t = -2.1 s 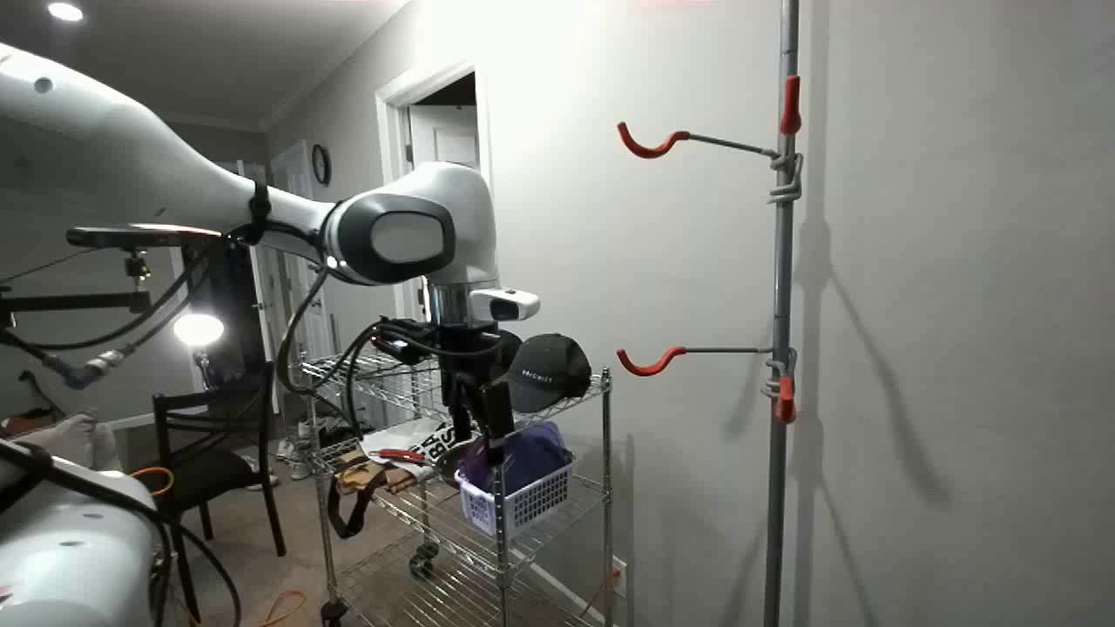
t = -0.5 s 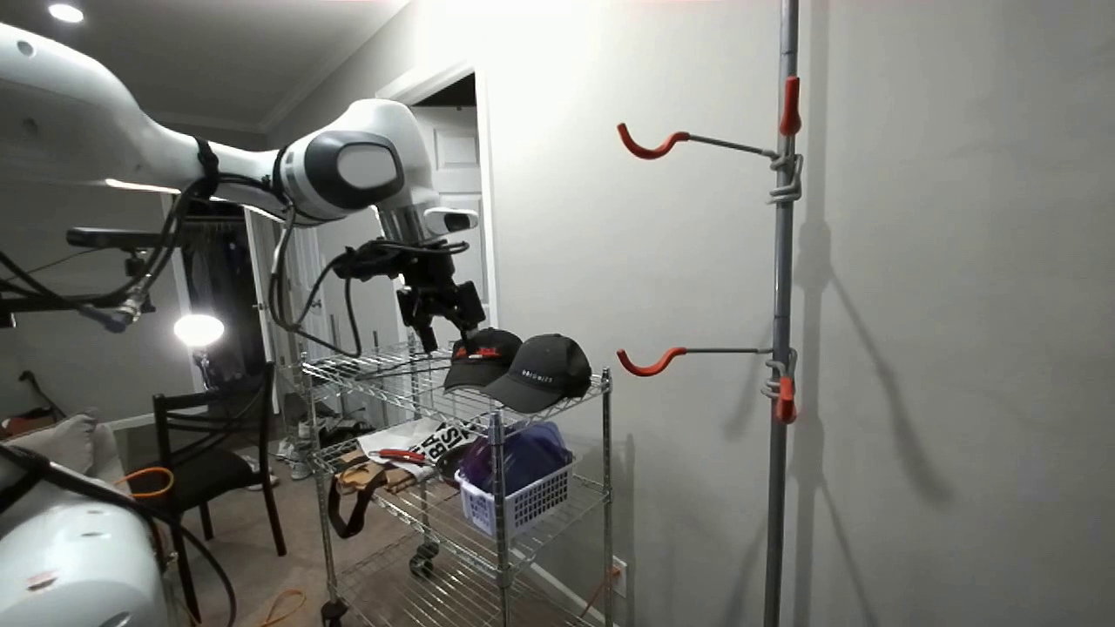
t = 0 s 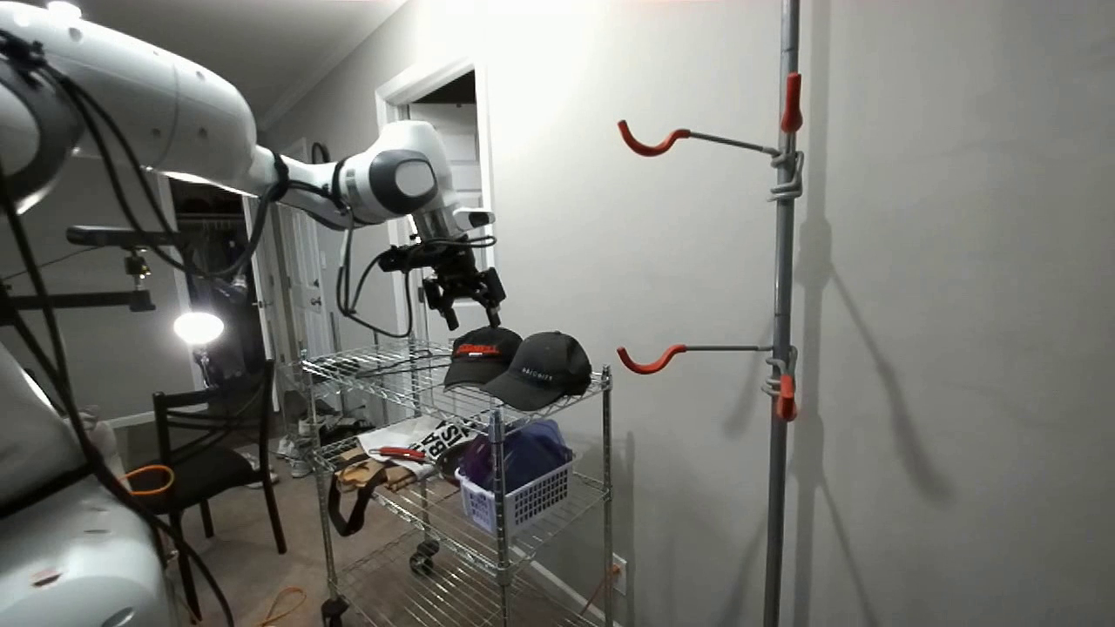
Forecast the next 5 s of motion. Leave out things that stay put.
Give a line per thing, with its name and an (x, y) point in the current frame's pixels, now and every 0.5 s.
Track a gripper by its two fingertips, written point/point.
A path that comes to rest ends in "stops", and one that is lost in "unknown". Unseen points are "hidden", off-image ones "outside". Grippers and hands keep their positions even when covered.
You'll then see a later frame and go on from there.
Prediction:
black cap with white lettering: (542, 373) (542, 373) (542, 373) (542, 373) (542, 373) (542, 373) (542, 373) (542, 372) (549, 363) (555, 354) (558, 323)
gripper: (494, 329)/(457, 331) (513, 325)/(476, 325) (512, 324)/(475, 325) (520, 326)/(484, 326) (550, 319)/(515, 318) (546, 341)/(511, 339) (548, 346)/(518, 344) (548, 351)/(515, 350) (542, 352)/(524, 352) (540, 345)/(538, 345) (557, 306)/(556, 306)

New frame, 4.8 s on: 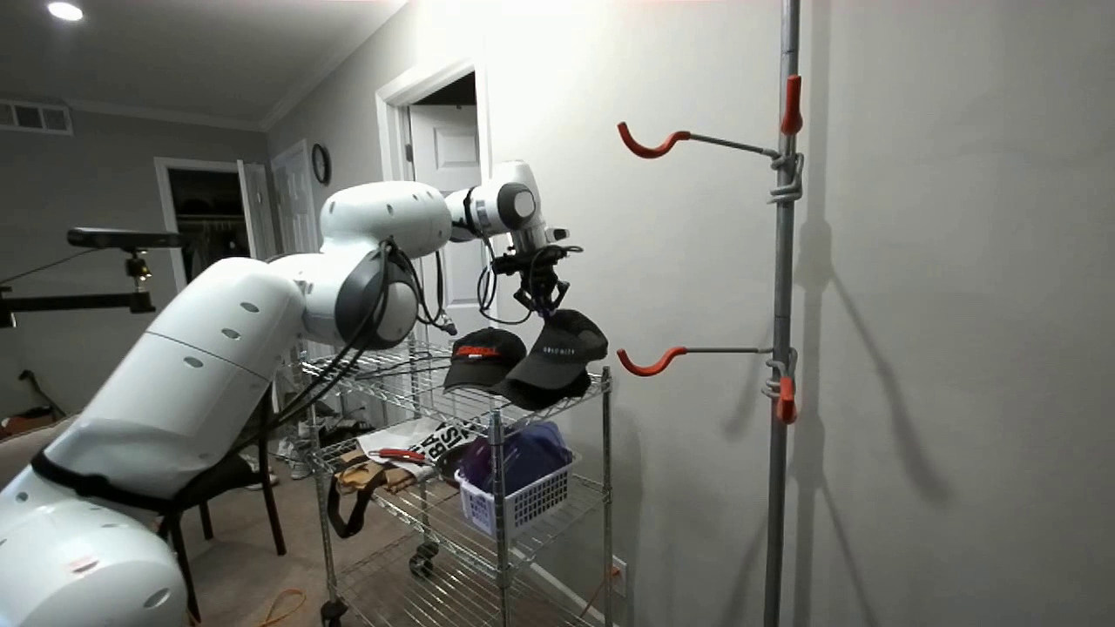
black cap with white lettering: (559, 348) (556, 285) (567, 255) (598, 274) (612, 294) (604, 319) (589, 340) (593, 353) (672, 395) (662, 404) (633, 414)
gripper: (550, 329)/(549, 329) (549, 268)/(548, 269) (537, 226)/(536, 227) (580, 253)/(579, 254) (595, 273)/(593, 274) (584, 295)/(583, 295) (568, 317)/(567, 317) (562, 315)/(556, 319) (565, 315)/(544, 329) (565, 316)/(531, 328) (542, 321)/(506, 323)

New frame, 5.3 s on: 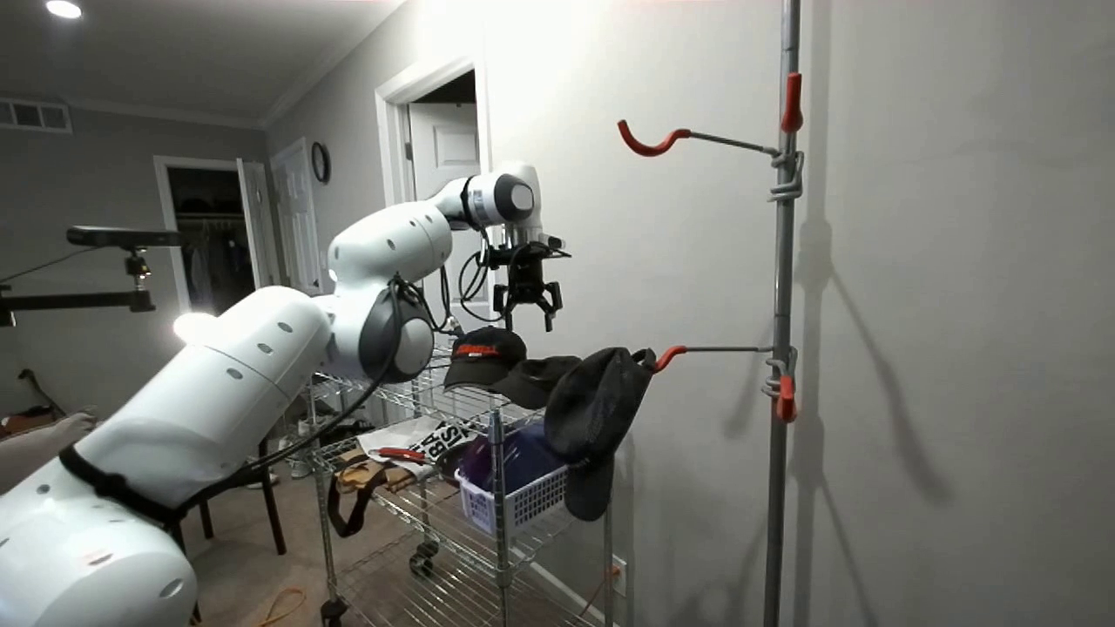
black cap with white lettering: (598, 421) (638, 418) (609, 423) (637, 423) (633, 424) (626, 426) (615, 426) (610, 425) (629, 425) (613, 425) (627, 425)
plain black cap: (542, 381) (542, 381) (542, 381) (542, 381) (542, 381) (542, 378) (541, 367) (540, 351) (537, 314) (549, 286) (538, 269)
gripper: (547, 332)/(512, 332) (569, 356)/(534, 355) (576, 372)/(543, 369) (579, 380)/(553, 375) (572, 379)/(561, 376) (567, 370)/(566, 370) (567, 350)/(566, 350) (541, 326)/(540, 326) (534, 282)/(533, 283) (548, 252)/(548, 252) (535, 233)/(534, 233)

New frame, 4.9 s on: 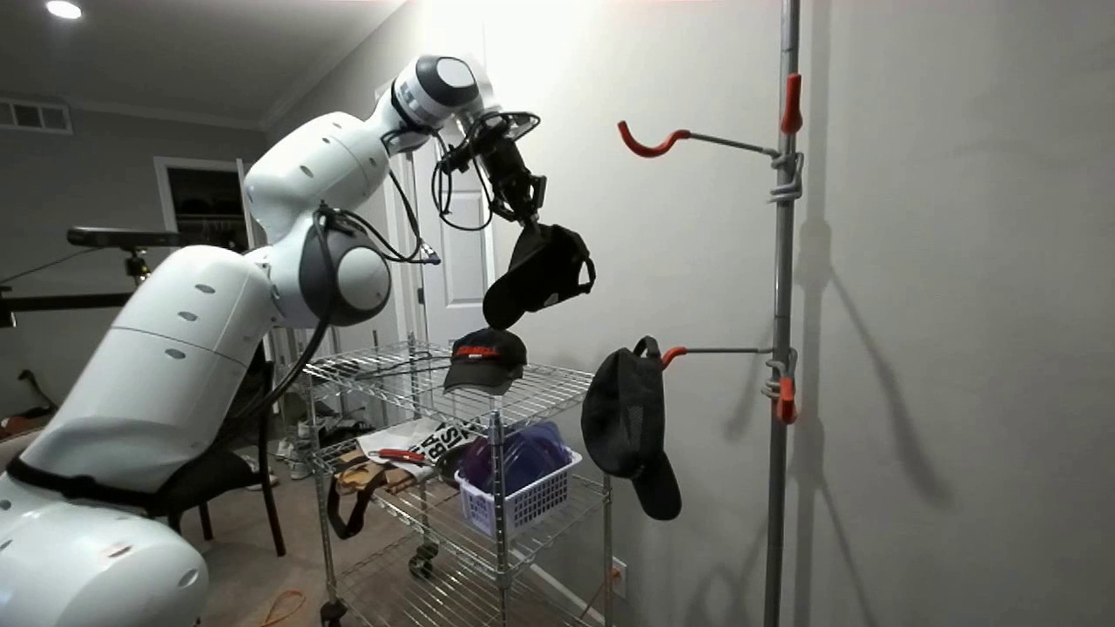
plain black cap: (540, 272) (527, 252) (537, 254) (533, 241) (515, 206) (477, 174) (440, 188) (447, 186) (462, 185) (480, 194) (501, 207)
gripper: (538, 236)/(537, 236) (526, 212)/(525, 213) (538, 213)/(537, 214) (536, 212)/(535, 213) (511, 159)/(510, 160) (477, 108)/(476, 109) (444, 133)/(443, 133) (466, 122)/(465, 122) (490, 120)/(489, 121) (488, 121)/(488, 121) (518, 141)/(517, 142)

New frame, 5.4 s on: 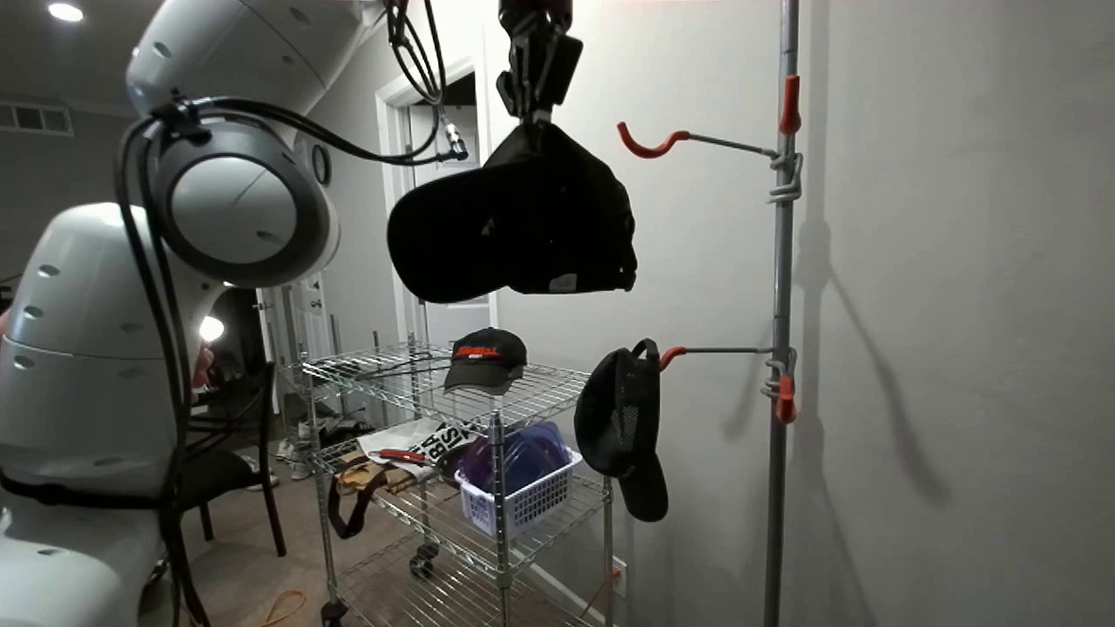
plain black cap: (517, 218) (510, 219) (513, 253) (523, 303) (545, 368) (595, 363) (639, 362) (603, 437) (561, 486) (575, 476) (589, 466)
gripper: (537, 155)/(536, 155) (529, 145)/(528, 145) (553, 192)/(552, 192) (560, 240)/(559, 240) (554, 313)/(554, 312) (605, 312)/(604, 312) (633, 294)/(631, 294) (601, 370)/(600, 369) (552, 422)/(550, 421) (562, 402)/(560, 402) (568, 401)/(566, 401)

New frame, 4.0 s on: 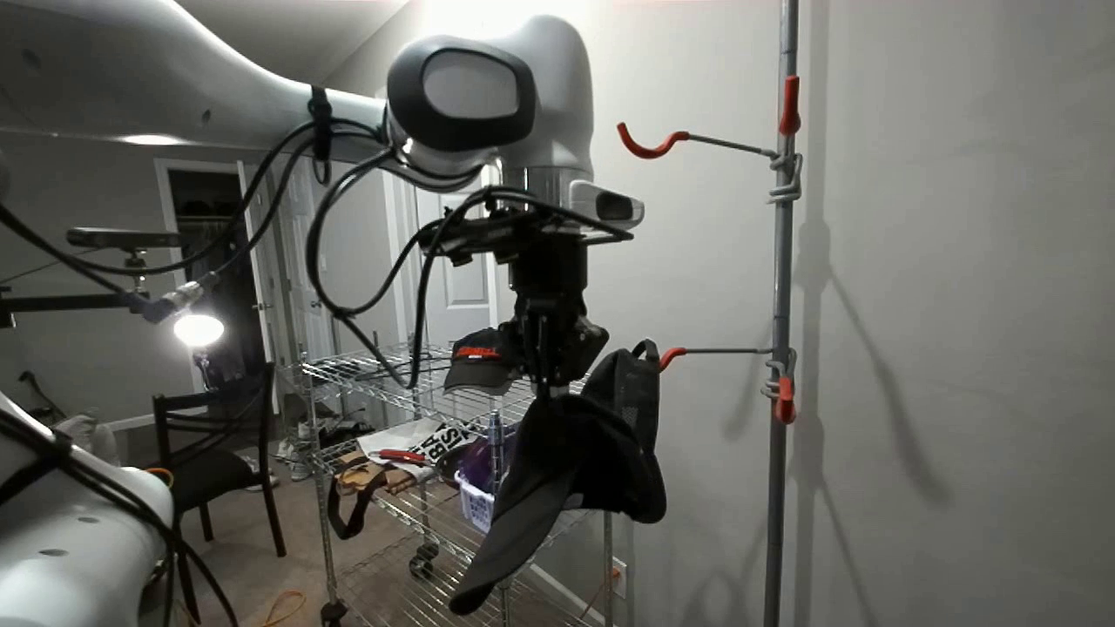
plain black cap: (561, 486) (575, 476) (589, 466) (662, 478) (680, 414) (699, 386) (720, 354) (739, 327) (763, 368) (771, 412) (795, 490)
gripper: (552, 422)/(550, 421) (562, 402)/(560, 402) (568, 401)/(566, 401) (663, 441)/(662, 440) (667, 371)/(665, 371) (685, 338)/(684, 338) (710, 314)/(708, 314) (724, 273)/(722, 273) (752, 328)/(751, 328) (753, 358)/(741, 356) (761, 355)/(716, 350)

